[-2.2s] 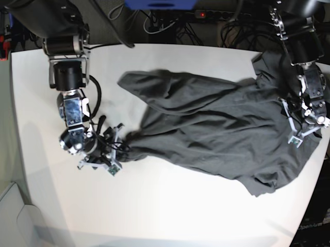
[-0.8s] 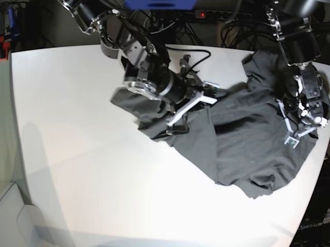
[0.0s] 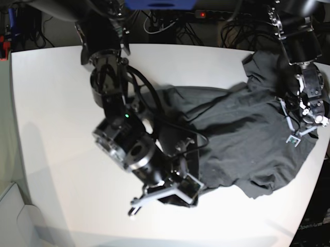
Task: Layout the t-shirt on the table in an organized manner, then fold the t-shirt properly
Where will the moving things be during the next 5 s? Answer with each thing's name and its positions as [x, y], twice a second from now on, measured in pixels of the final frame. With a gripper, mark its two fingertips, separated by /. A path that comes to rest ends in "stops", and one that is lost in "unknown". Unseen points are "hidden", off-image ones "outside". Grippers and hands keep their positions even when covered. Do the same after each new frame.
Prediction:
robot's left gripper: [298, 117]/[285, 110] [299, 110]/[286, 103] [306, 105]/[293, 99] [306, 130]/[292, 124] [298, 111]/[283, 105] [296, 101]/[282, 97] [296, 102]/[282, 99] [298, 112]/[283, 108] [311, 107]/[295, 102] [309, 90]/[293, 87] [313, 85]/[296, 83]
robot's right gripper: [188, 202]/[187, 203] [140, 208]/[139, 209] [126, 170]/[112, 178] [132, 121]/[120, 134] [134, 93]/[124, 106] [140, 100]/[140, 100] [128, 79]/[128, 79] [126, 114]/[125, 114] [129, 159]/[119, 173] [150, 163]/[140, 175] [151, 152]/[147, 156]

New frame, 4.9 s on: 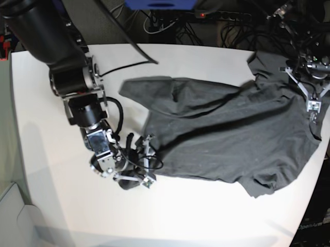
dark grey t-shirt: [234, 127] [217, 132] [202, 132] [201, 130] [198, 129] [198, 128] stops
robot's left gripper: [313, 84]/[297, 82] [301, 87]/[284, 85] [267, 87]/[250, 82] [277, 76]/[262, 73] [278, 99]/[263, 97] [257, 137]/[243, 136] [283, 152]/[267, 151] [275, 117]/[259, 116] [267, 100]/[251, 99] [269, 95]/[253, 93] [270, 97]/[253, 96]
robot's right gripper: [154, 150]/[145, 160] [116, 154]/[115, 155] [106, 150]/[105, 150] [105, 146]/[104, 147] [109, 109]/[108, 110] [142, 68]/[141, 69] [134, 81]/[132, 84] [128, 116]/[123, 125] [154, 155]/[148, 165] [164, 169]/[156, 176] [160, 151]/[151, 158]

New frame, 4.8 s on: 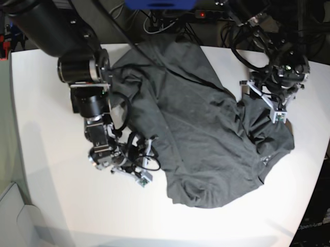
dark grey t-shirt: [199, 126] [197, 126] [192, 128] [177, 132] [169, 135] [167, 134] [164, 133] [160, 132] [159, 131] [160, 130] [162, 130]
robot's left gripper: [270, 97]/[253, 96] [270, 98]/[253, 97] [270, 98]/[253, 97] [230, 124]/[214, 122] [190, 115]/[176, 117] [198, 108]/[183, 112] [190, 116]/[177, 122] [212, 124]/[208, 127] [221, 134]/[218, 137] [230, 136]/[230, 136] [244, 140]/[244, 141]
robot's right gripper: [156, 157]/[148, 163] [165, 150]/[160, 153] [139, 177]/[139, 177] [106, 180]/[105, 180] [106, 175]/[106, 175] [106, 175]/[106, 175] [107, 175]/[106, 175] [90, 160]/[89, 160] [90, 156]/[90, 156] [98, 152]/[97, 152] [111, 149]/[110, 149]

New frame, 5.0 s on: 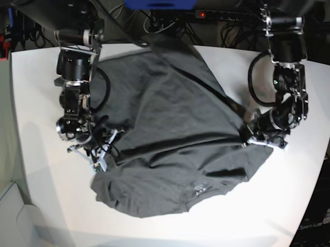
dark grey t-shirt: [162, 130] [166, 129] [175, 130] [183, 130] [191, 127] [194, 126] [197, 127] [200, 129] [202, 130] [208, 133] [202, 134]
robot's left gripper: [244, 140]/[244, 141] [252, 157]/[251, 158] [258, 178]/[258, 178] [241, 184]/[241, 184] [254, 186]/[254, 186] [268, 180]/[263, 178] [278, 177]/[258, 170] [255, 110]/[234, 103] [255, 93]/[235, 89] [271, 95]/[251, 90] [285, 108]/[266, 104]
robot's right gripper: [111, 149]/[110, 149] [107, 141]/[106, 142] [111, 117]/[110, 117] [156, 98]/[155, 99] [210, 91]/[209, 92] [207, 95]/[206, 97] [211, 91]/[205, 99] [168, 119]/[162, 127] [159, 156]/[153, 163] [156, 151]/[155, 152] [121, 153]/[120, 153]

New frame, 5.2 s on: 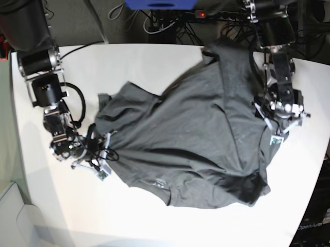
dark grey t-shirt: [196, 134] [180, 133] [168, 134] [166, 135] [170, 134] [178, 131] [187, 127] [170, 125] [147, 124] [129, 122] [129, 122]
robot's left gripper: [284, 119]/[265, 115] [292, 152]/[273, 147] [265, 131]/[244, 126] [233, 99]/[212, 95] [275, 103]/[256, 98] [291, 116]/[271, 112] [294, 123]/[274, 119] [284, 123]/[263, 119] [266, 111]/[245, 109] [254, 91]/[233, 89] [238, 67]/[218, 66]
robot's right gripper: [110, 150]/[109, 151] [73, 147]/[71, 148] [69, 145]/[68, 145] [91, 173]/[88, 174] [93, 176]/[90, 177] [110, 159]/[107, 160] [120, 160]/[117, 162] [84, 152]/[82, 153] [48, 140]/[46, 140] [37, 136]/[34, 136] [47, 149]/[42, 150]

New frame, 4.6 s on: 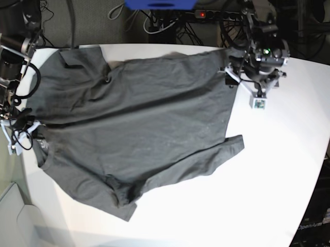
dark grey t-shirt: [129, 122] [129, 122] [129, 122] [129, 122] [129, 122] [132, 122] [140, 120] [148, 118] [152, 117] [152, 119] [153, 124]
robot's left gripper: [253, 87]/[231, 85] [238, 67]/[217, 66] [239, 61]/[218, 58] [250, 63]/[230, 65] [247, 67]/[229, 71] [234, 77]/[234, 77] [270, 97]/[270, 97] [284, 109]/[283, 109] [284, 108]/[283, 108] [283, 104]/[282, 104] [291, 112]/[290, 112]
robot's right gripper: [38, 136]/[35, 136] [52, 149]/[46, 151] [66, 127]/[59, 129] [68, 116]/[61, 119] [68, 117]/[62, 119] [68, 116]/[62, 119] [73, 105]/[66, 108] [75, 89]/[66, 93] [83, 83]/[75, 88] [89, 94]/[84, 98] [77, 108]/[76, 109]

